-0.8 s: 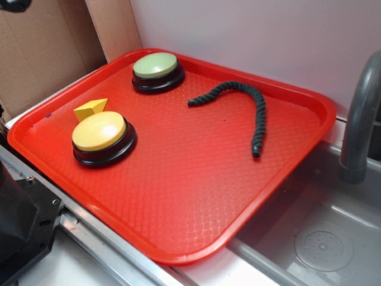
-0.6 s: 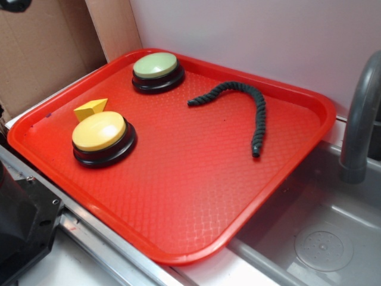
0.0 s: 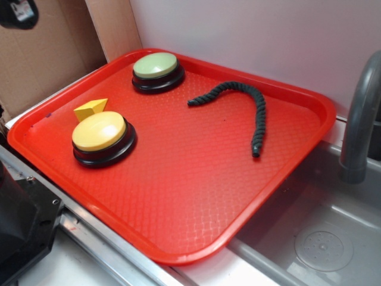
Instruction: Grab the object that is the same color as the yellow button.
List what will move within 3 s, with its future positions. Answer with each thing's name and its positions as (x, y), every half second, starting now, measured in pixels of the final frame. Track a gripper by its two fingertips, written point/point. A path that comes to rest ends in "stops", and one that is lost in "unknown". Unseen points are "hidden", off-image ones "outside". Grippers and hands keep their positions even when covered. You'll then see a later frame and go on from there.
yellow wedge block: (90, 110) (90, 110) (90, 110) (90, 110) (86, 107) (80, 103) (74, 99)
robot's right gripper: outside/(28, 27) (12, 59)/(50, 59) (39, 86)/(79, 83) (60, 113)/(99, 107) (77, 124)/(112, 116) (85, 120)/(111, 114) (72, 108)/(100, 101)

